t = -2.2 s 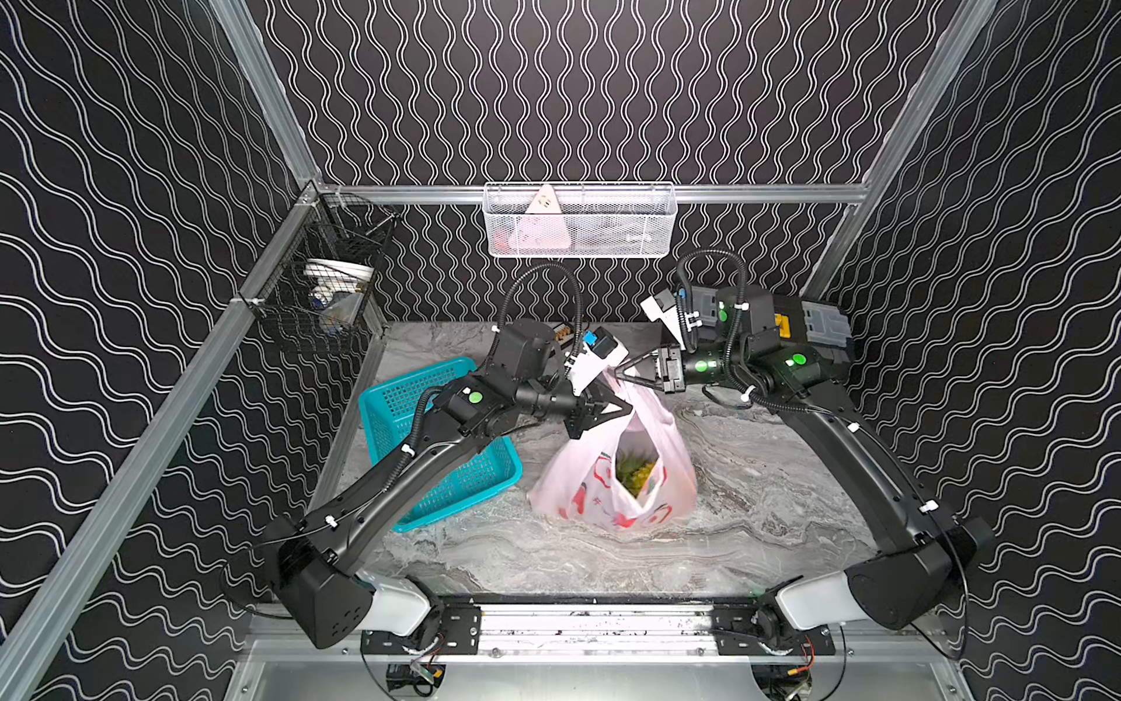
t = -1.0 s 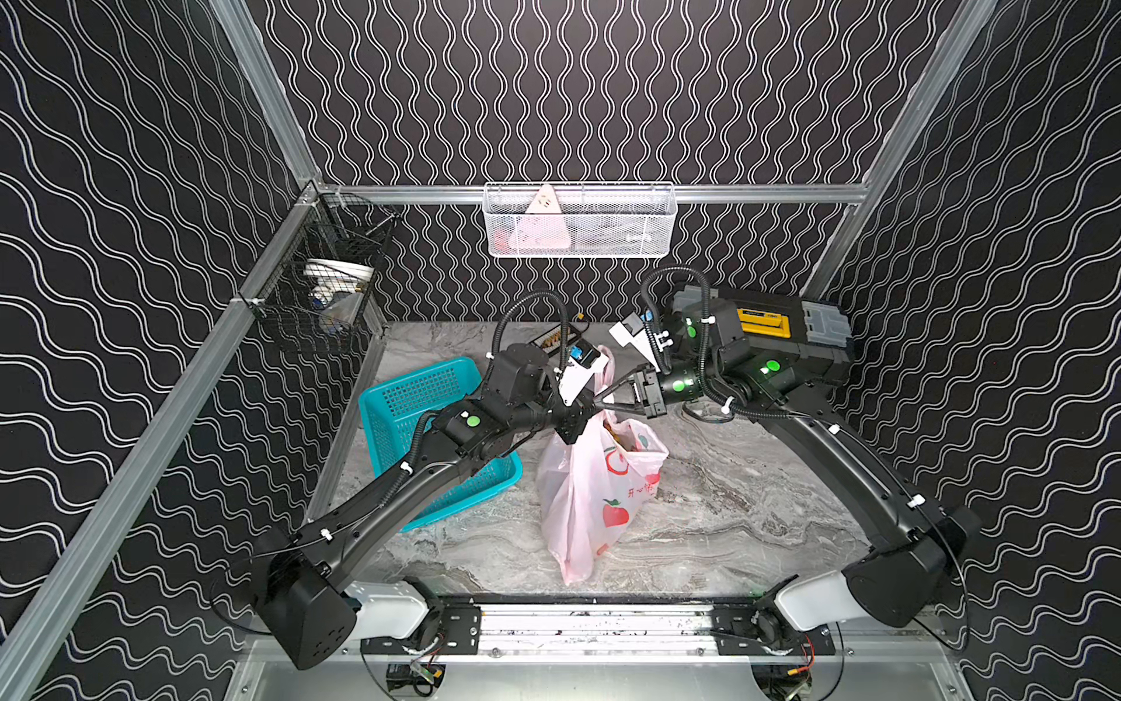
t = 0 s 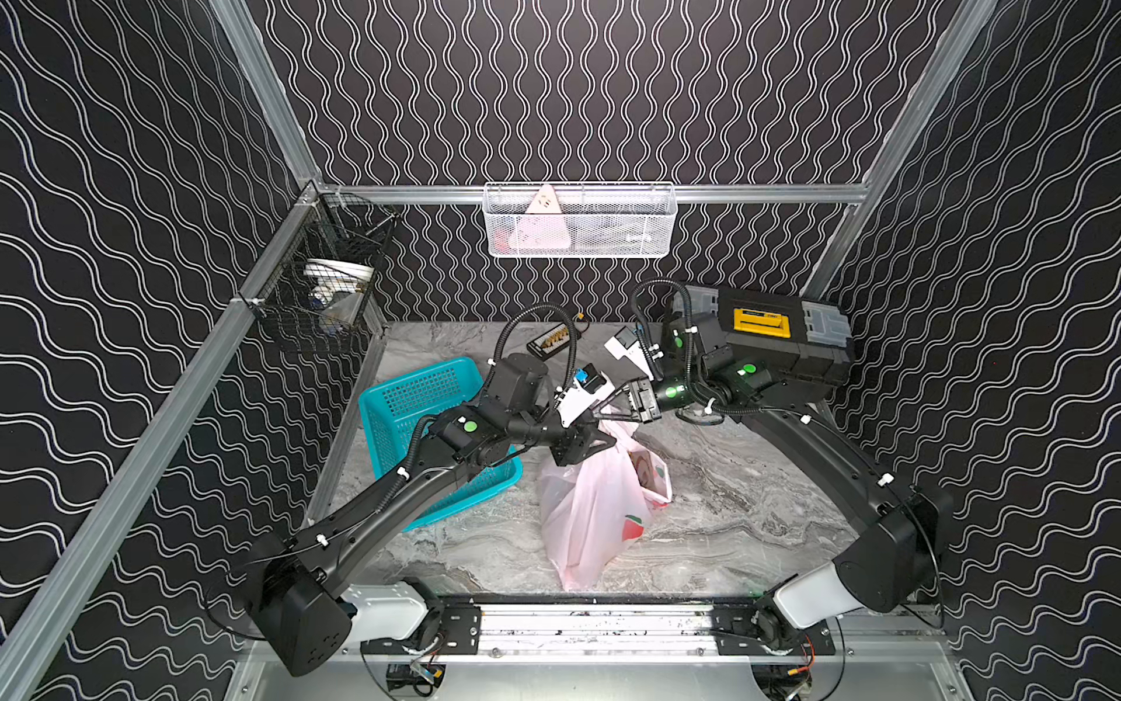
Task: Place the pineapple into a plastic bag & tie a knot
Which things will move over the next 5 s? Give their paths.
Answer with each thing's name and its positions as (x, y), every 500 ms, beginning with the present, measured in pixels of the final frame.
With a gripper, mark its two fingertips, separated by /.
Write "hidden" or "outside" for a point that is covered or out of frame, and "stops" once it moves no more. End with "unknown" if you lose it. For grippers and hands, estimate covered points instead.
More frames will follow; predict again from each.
pink plastic bag: (599, 499) (599, 499) (601, 496) (621, 474) (613, 482) (609, 485) (609, 485) (607, 486) (602, 500) stops
pineapple: hidden hidden hidden (639, 475) (623, 488) (619, 490) (622, 485) (621, 484) (613, 493) (603, 499) hidden
robot's left gripper: (605, 424)/(615, 443) (613, 412)/(626, 429) (633, 413)/(633, 414) (646, 398)/(646, 398) (639, 420)/(639, 420) (637, 424)/(638, 425) (634, 426)/(634, 427) (626, 419)/(627, 420) (605, 438)/(605, 439) (601, 441)/(602, 441) (593, 433)/(594, 433)
robot's right gripper: (592, 414)/(593, 414) (592, 412)/(592, 412) (595, 401)/(595, 401) (659, 350)/(665, 355) (646, 365)/(653, 377) (626, 388)/(632, 407) (619, 387)/(619, 388) (631, 395)/(631, 395) (610, 450)/(611, 450) (601, 437)/(601, 437) (603, 439)/(603, 439)

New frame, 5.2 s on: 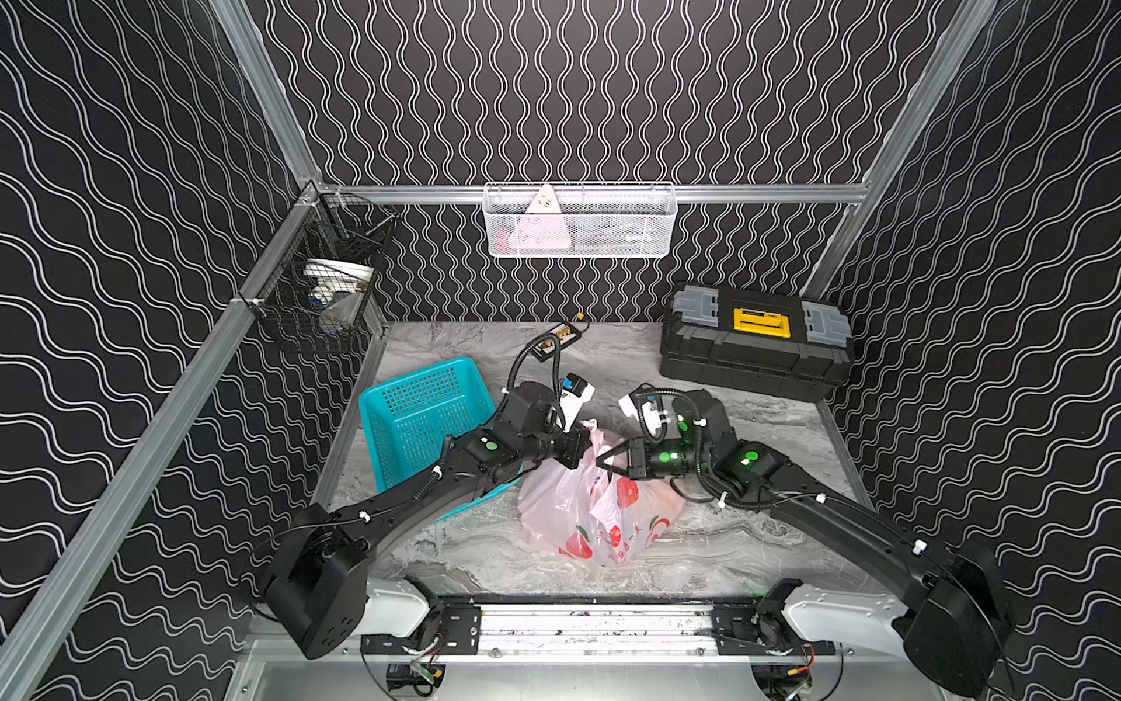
pink plastic bag: (599, 503) (597, 510) (598, 508) (601, 509) (604, 506) (606, 501) (606, 497) (608, 487) stops
robot's left gripper: (596, 435)/(597, 435) (600, 457)/(602, 458) (596, 449)/(610, 458) (614, 458)/(622, 462) (618, 454)/(619, 454) (616, 443)/(616, 443) (617, 428)/(617, 428) (619, 427)/(620, 427) (632, 416)/(633, 416) (631, 433)/(631, 434) (632, 429)/(632, 429)
robot's right gripper: (597, 464)/(597, 464) (589, 480)/(590, 480) (595, 482)/(595, 481) (596, 485)/(596, 485) (620, 450)/(633, 447) (614, 449)/(629, 446) (606, 467)/(618, 463) (627, 450)/(644, 444) (637, 455)/(648, 452) (636, 457)/(663, 450) (647, 472)/(678, 470)

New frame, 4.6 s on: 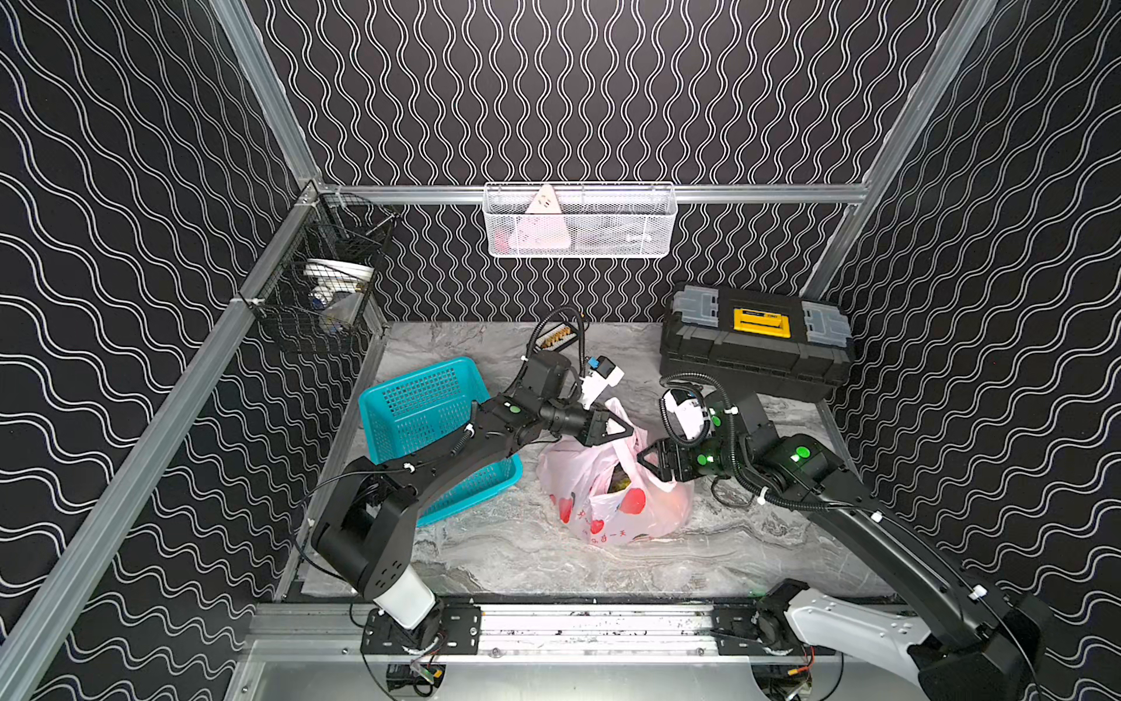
robot's left gripper: (631, 431)/(632, 431) (632, 428)/(632, 429) (630, 428)/(631, 429) (626, 436)/(627, 436) (617, 442)/(628, 448) (626, 453)/(627, 454) (628, 444)/(628, 444) (627, 438)/(627, 439) (627, 438)/(628, 439) (627, 435)/(628, 435) (613, 451)/(628, 462)
robot's right gripper: (639, 457)/(667, 451) (651, 476)/(677, 476) (639, 465)/(639, 465) (601, 466)/(601, 466) (599, 470)/(600, 470) (592, 470)/(599, 470) (647, 429)/(659, 428) (621, 447)/(640, 449) (597, 464)/(616, 461) (612, 471)/(622, 468) (630, 462)/(631, 462)

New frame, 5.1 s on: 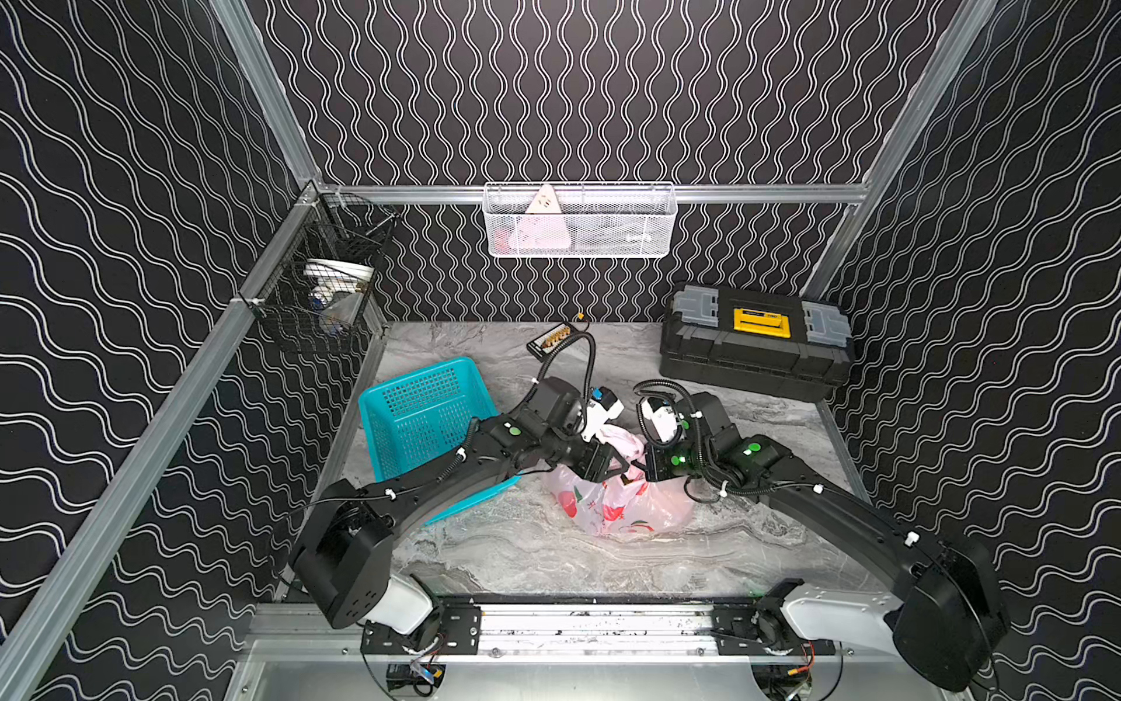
pink plastic bag: (622, 482) (624, 484) (615, 489) (616, 499) (612, 496) (603, 485) (598, 479) stops
robot's left gripper: (612, 456)/(628, 468) (614, 471)/(615, 472) (627, 486)/(628, 487) (631, 490)/(632, 490) (618, 490)/(626, 496) (562, 448)/(579, 456) (578, 432)/(587, 433) (593, 434)/(601, 438) (588, 439)/(598, 442) (586, 432)/(593, 432) (592, 430)/(593, 430)
robot's right gripper: (632, 460)/(632, 460) (638, 444)/(639, 444) (622, 437)/(623, 437) (601, 432)/(602, 432) (598, 422)/(598, 423) (595, 416)/(596, 417) (595, 417)/(595, 418) (590, 421)/(590, 422) stops

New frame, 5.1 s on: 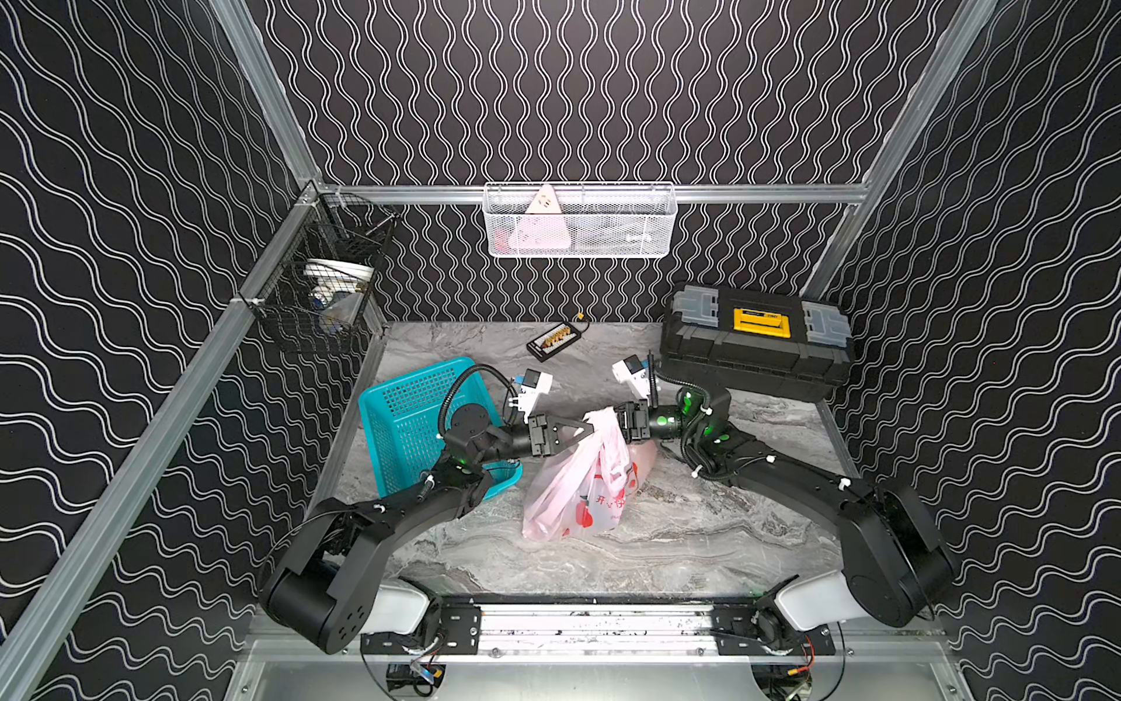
pink plastic bag: (590, 478) (588, 488) (585, 497) (583, 503) (585, 473) (595, 417) (571, 447) stops
robot's left gripper: (592, 431)/(592, 430) (587, 434)/(587, 434) (586, 437)/(586, 437) (589, 438)/(589, 438) (574, 371)/(575, 372) (543, 329)/(544, 329) (471, 328)/(516, 327) (453, 370)/(496, 373) (431, 424)/(476, 424) (441, 424)/(483, 425) (440, 419)/(482, 419)
robot's right gripper: (584, 424)/(584, 424) (607, 432)/(621, 438) (613, 446)/(630, 450) (589, 469)/(602, 472) (614, 469)/(615, 469) (639, 450)/(640, 450) (661, 439)/(693, 459) (705, 379)/(748, 396) (724, 435)/(770, 444) (724, 420)/(771, 429) (718, 420)/(763, 426)

